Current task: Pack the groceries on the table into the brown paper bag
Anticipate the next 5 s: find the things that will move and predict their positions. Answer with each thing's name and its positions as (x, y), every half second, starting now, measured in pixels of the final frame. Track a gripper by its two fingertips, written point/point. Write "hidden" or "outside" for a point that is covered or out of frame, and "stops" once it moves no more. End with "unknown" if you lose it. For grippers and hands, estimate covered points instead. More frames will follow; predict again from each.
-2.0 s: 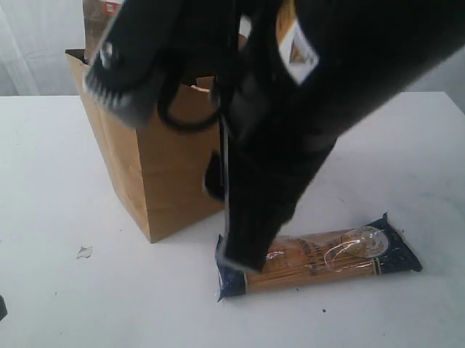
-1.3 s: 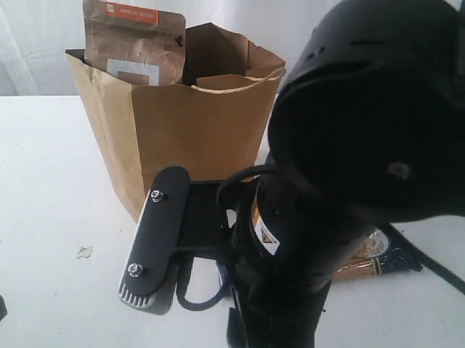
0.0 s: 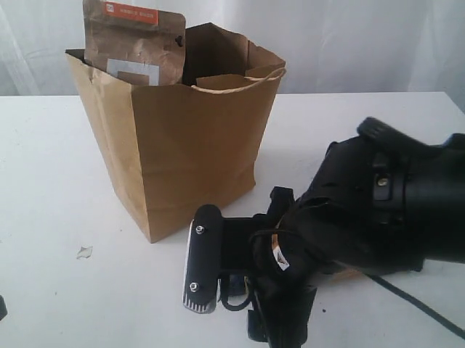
spaghetti packet with dark blue ends: (318, 260) (318, 260) (318, 260) (326, 277) (351, 311) (388, 302) (387, 300) (388, 302) (387, 300) (392, 289) (395, 252)
robot's right gripper: (261, 324)/(262, 257) (259, 306)/(255, 241) (260, 305)/(254, 246) (251, 282)/(258, 255) (284, 260)/(306, 254) (331, 248)/(361, 241) (326, 235)/(369, 218) (325, 251)/(370, 232) (321, 246)/(356, 235) (329, 229)/(355, 222) (342, 168)/(371, 161)

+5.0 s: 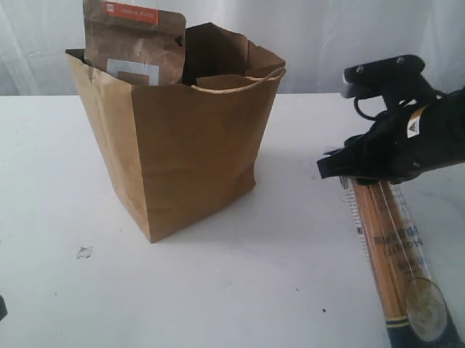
spaghetti packet with dark blue ends: (395, 252) (398, 185) (397, 104) (381, 7) (312, 4) (258, 4) (218, 9) (189, 18) (185, 32) (186, 47) (189, 61)
brown pouch with orange label: (134, 64) (134, 64) (134, 64) (134, 64) (134, 64) (134, 64) (133, 65) (131, 66) (129, 69) (127, 71) (125, 73)
robot's right gripper: (342, 168)/(371, 161) (374, 119)/(405, 109) (390, 11)/(424, 2) outside outside outside outside outside outside outside (132, 35)/(147, 8)

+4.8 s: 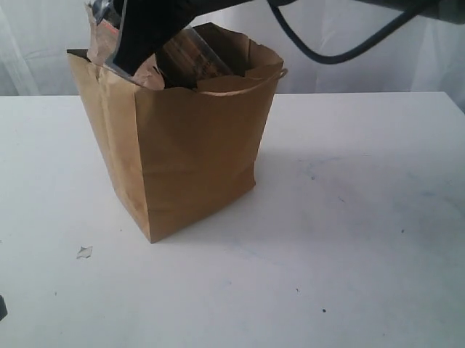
spaghetti packet with dark blue ends: (187, 57) (191, 67) (195, 75) (198, 74) (202, 72) stops
robot's right gripper: (119, 16)/outside (136, 44)/(153, 16) (135, 54)/(162, 12) (135, 37)/outside (135, 32)/outside (139, 43)/outside (139, 47)/(174, 1) (145, 56)/(179, 11) (149, 55)/(183, 9) (157, 64)/(189, 17) (169, 57)/(203, 10)

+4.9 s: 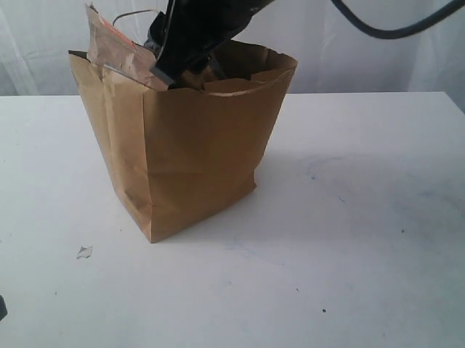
robot's right gripper: (165, 57)/(198, 9) (180, 48)/outside (225, 89)/(248, 58) (269, 45)/(269, 45) (274, 37)/(275, 37) (268, 99)/(268, 99) (397, 189)/(397, 189) outside outside outside outside

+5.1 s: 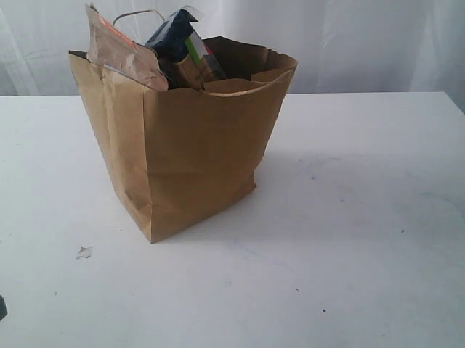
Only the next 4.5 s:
robot's left gripper: (3, 304)/(5, 305) (3, 304)/(5, 305) (3, 303)/(5, 305) (3, 303)/(5, 305) (3, 303)/(5, 305) outside outside stops

